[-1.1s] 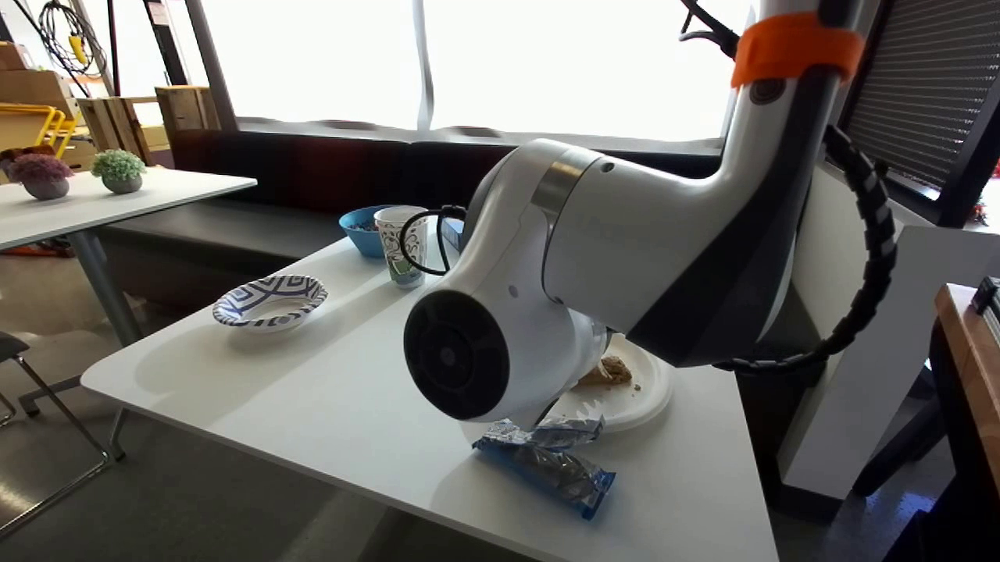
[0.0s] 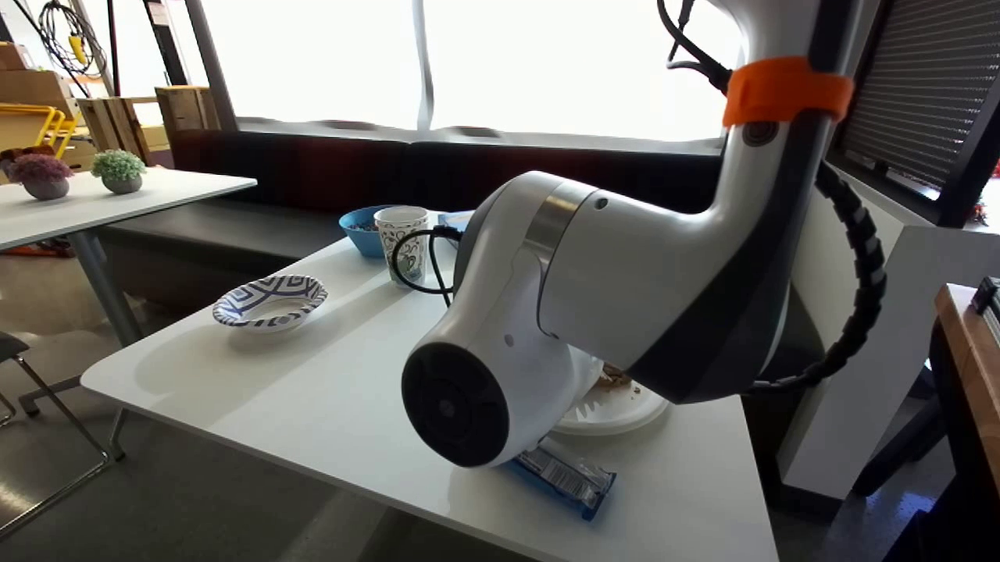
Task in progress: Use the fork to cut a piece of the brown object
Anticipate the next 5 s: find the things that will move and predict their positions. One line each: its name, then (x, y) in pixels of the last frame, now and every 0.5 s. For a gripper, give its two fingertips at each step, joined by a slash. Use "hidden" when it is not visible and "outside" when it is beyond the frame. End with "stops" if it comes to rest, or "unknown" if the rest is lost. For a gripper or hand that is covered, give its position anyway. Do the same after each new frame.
white paper plate: (580, 373) (575, 373) (568, 373) (559, 377) hidden hidden hidden (569, 378) stops
gripper: (593, 328)/(598, 327) (589, 329)/(593, 328) (581, 331)/(585, 330) (578, 332)/(583, 332) (581, 331)/(586, 330) (580, 331)/(585, 330) (580, 329)/(584, 328) (600, 326)/(605, 326) (620, 308)/(625, 308) (611, 305)/(615, 306) (604, 297)/(608, 298)

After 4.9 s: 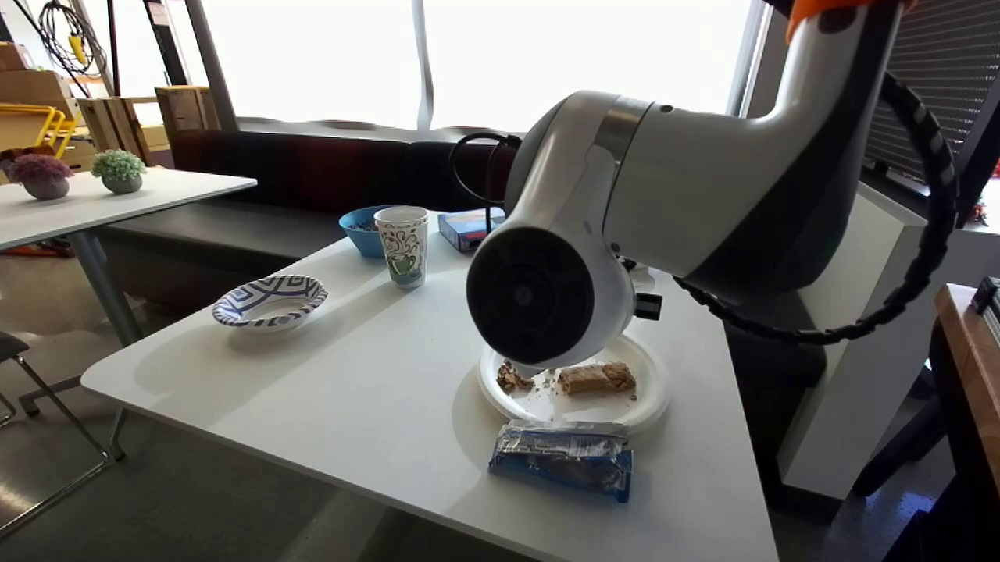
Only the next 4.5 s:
gripper: (603, 298)/(607, 299) (604, 292)/(608, 293) (589, 299)/(593, 300) (574, 307)/(578, 307) (566, 307)/(570, 307) (552, 314)/(570, 313) (544, 309)/(601, 308) (569, 290)/(639, 302) (583, 231)/(651, 253) (576, 225)/(644, 249)

